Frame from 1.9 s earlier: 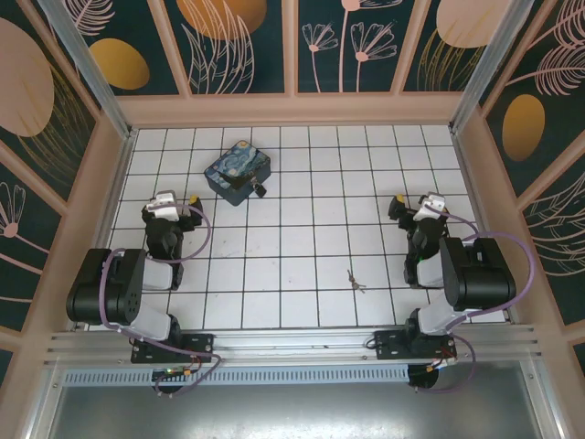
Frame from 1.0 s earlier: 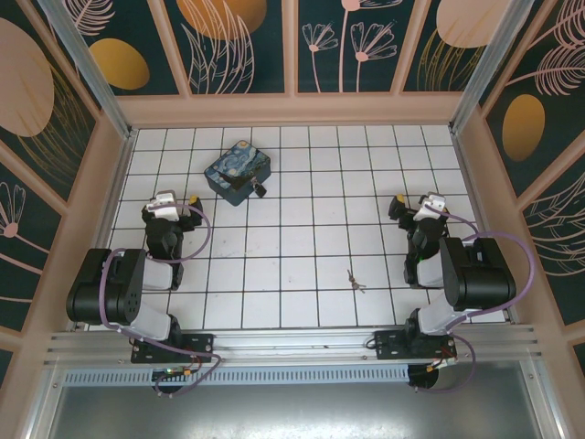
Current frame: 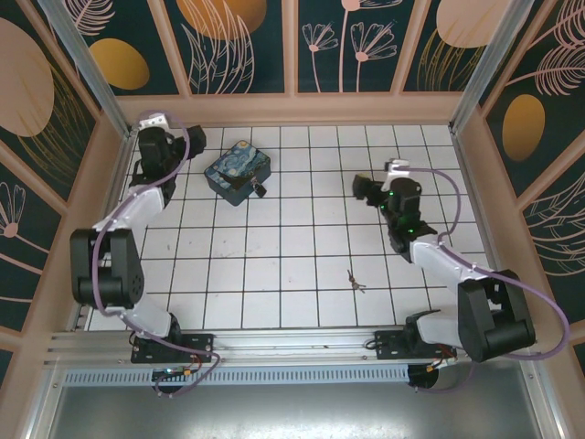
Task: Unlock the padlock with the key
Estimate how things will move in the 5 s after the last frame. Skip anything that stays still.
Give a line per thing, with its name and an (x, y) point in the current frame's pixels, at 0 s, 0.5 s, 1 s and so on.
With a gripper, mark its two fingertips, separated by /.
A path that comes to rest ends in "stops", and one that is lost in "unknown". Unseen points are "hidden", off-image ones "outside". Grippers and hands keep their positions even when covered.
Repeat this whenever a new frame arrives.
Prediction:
blue Starry Night tin box: (238, 172) (245, 177) (251, 181) (283, 212) (283, 212) (299, 214) (308, 215) (307, 216) (303, 215) stops
small black padlock: (260, 189) (265, 195) (270, 200) (285, 236) (285, 236) (298, 238) stops
robot's left gripper: (166, 139)/(195, 130) (214, 146)/(236, 139) (256, 153)/(275, 153) (299, 177)/(315, 180) (246, 168)/(273, 165) (269, 206)/(292, 202) (279, 210)/(301, 205) (278, 212)/(299, 207) (271, 219)/(293, 213) (252, 212)/(278, 207) (209, 228)/(242, 223)
robot's right gripper: (362, 175)/(391, 178) (327, 195)/(355, 193) (327, 204)/(355, 203) (329, 204)/(357, 205) (320, 211)/(345, 213) (311, 202)/(333, 206) (318, 196)/(338, 202) (330, 197)/(350, 204) (310, 204)/(330, 209) (329, 206)/(350, 212) (353, 247)/(365, 253)

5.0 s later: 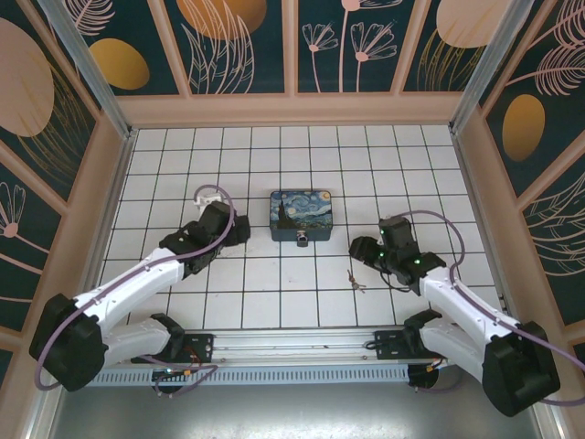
robot's left gripper: (208, 227)/(241, 222) (244, 259)/(271, 258) (275, 265)/(300, 264) (286, 266)/(311, 265) (290, 263)/(314, 262) (290, 263)/(314, 262) (292, 256)/(317, 256) (295, 254)/(320, 254) (291, 249)/(316, 249) (309, 249)/(330, 247) (306, 258)/(325, 255)
robot's right gripper: (353, 248)/(365, 254) (352, 270)/(363, 275) (348, 273)/(359, 277) (351, 276)/(357, 278) (349, 276)/(356, 278) (346, 276)/(356, 278) (348, 277)/(355, 278) (347, 278)/(355, 278) (348, 278)/(353, 278) (342, 278)/(346, 278) (342, 282)/(353, 283)

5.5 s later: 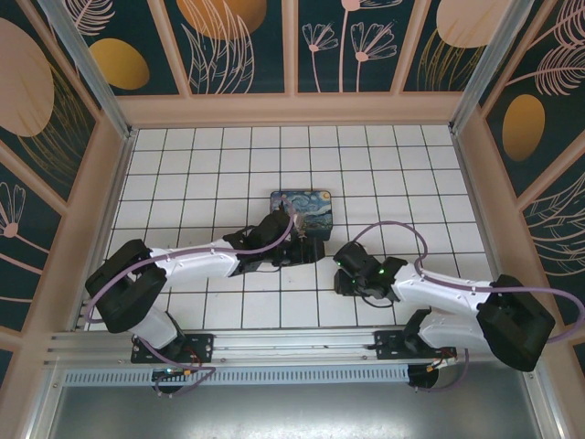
small metal keys on a ring: hidden hidden hidden hidden hidden hidden (331, 267) (323, 257) (314, 254) (309, 252) (310, 247)
robot's left gripper: (303, 255)/(323, 251) (303, 255)/(323, 252) (303, 255)/(323, 251) (303, 255)/(323, 251) (302, 254)/(322, 251) (308, 264)/(322, 261) (313, 264)/(321, 251) (315, 264)/(320, 245) (315, 252)/(315, 236) (309, 241)/(309, 235) (312, 237)/(312, 235)
robot's right gripper: (340, 283)/(350, 284) (338, 281)/(350, 280) (339, 280)/(349, 280) (340, 279)/(345, 279) (338, 275)/(338, 275) (339, 266)/(339, 266) (335, 259)/(336, 259) (322, 241)/(323, 241) (311, 239)/(312, 239) (309, 247)/(310, 247) (314, 248)/(314, 248)

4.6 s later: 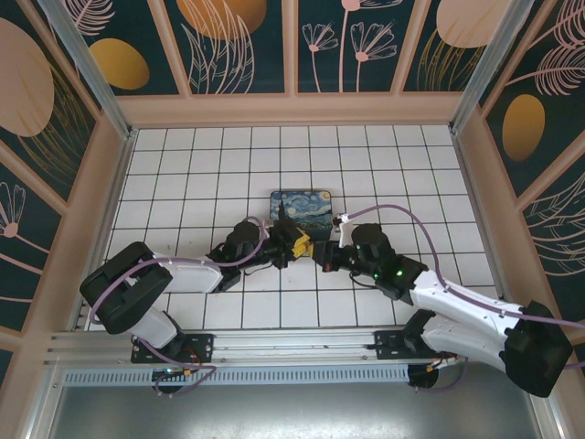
small metal keys on a ring: (308, 252) (310, 246) (313, 240) (319, 232) (321, 235) (320, 231) (319, 230) (321, 233) stops
robot's left gripper: (308, 241)/(308, 236) (312, 236)/(312, 234) (317, 224)/(317, 224) (319, 221)/(319, 221) (324, 223)/(324, 223) (324, 220)/(324, 220) (323, 219)/(323, 219) (306, 216)/(311, 214) (316, 217)/(319, 217) (318, 225)/(322, 225) (319, 227)/(324, 227)
robot's right gripper: (310, 248)/(310, 248) (314, 247)/(314, 247) (317, 244)/(324, 243) (322, 240)/(331, 238) (325, 236)/(331, 233) (325, 236)/(328, 235) (326, 237)/(326, 237) stops

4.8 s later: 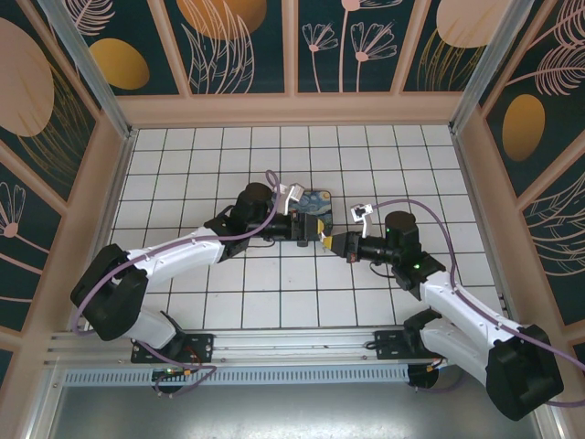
small metal keys on a ring: (323, 236) (321, 238) (320, 240) (322, 240) (324, 241) (320, 235) (315, 228) (312, 224) (310, 222) stops
robot's left gripper: (319, 227)/(323, 227) (320, 228)/(324, 228) (319, 231)/(322, 231) (322, 231)/(322, 231) (320, 227)/(320, 227) (313, 214)/(313, 214) (312, 212)/(312, 212) (309, 209)/(309, 209) (306, 206)/(306, 206) stops
robot's right gripper: (325, 240)/(325, 240) (323, 241)/(323, 241) (323, 242)/(323, 242) (321, 243)/(327, 242) (329, 231)/(337, 230) (322, 221)/(326, 220) (318, 216)/(320, 216) (316, 218)/(318, 218) (311, 218)/(313, 219) stops

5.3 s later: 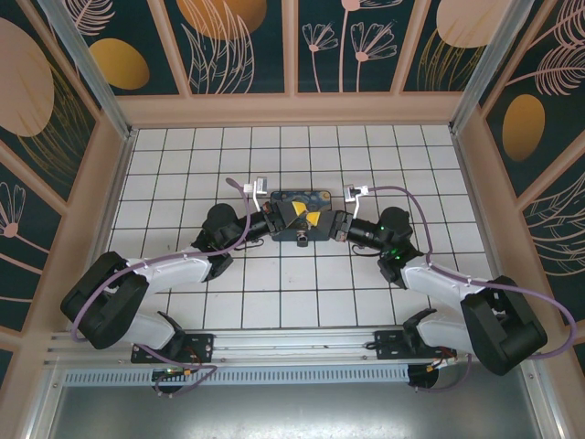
small metal keys on a ring: (307, 220) (305, 219) (304, 219) (304, 221) (305, 223) (305, 226) (304, 224) (302, 222) (301, 221) (303, 220) (336, 214)
robot's left gripper: (304, 206)/(304, 206) (301, 205)/(301, 205) (301, 205)/(301, 205) (301, 207)/(301, 207) (300, 211)/(300, 211) (300, 212)/(300, 212) (299, 210)/(299, 210) (297, 208)/(297, 208) (296, 208)/(296, 208) (288, 211)/(295, 207) (290, 241)/(311, 240)
robot's right gripper: (309, 216)/(310, 216) (308, 216)/(308, 216) (307, 216)/(307, 216) (307, 214)/(307, 214) (317, 209)/(318, 209) (306, 215)/(306, 215) (304, 217)/(305, 217) (304, 217)/(304, 217) (302, 218)/(302, 218) (307, 220)/(307, 220) (340, 212)/(340, 212)

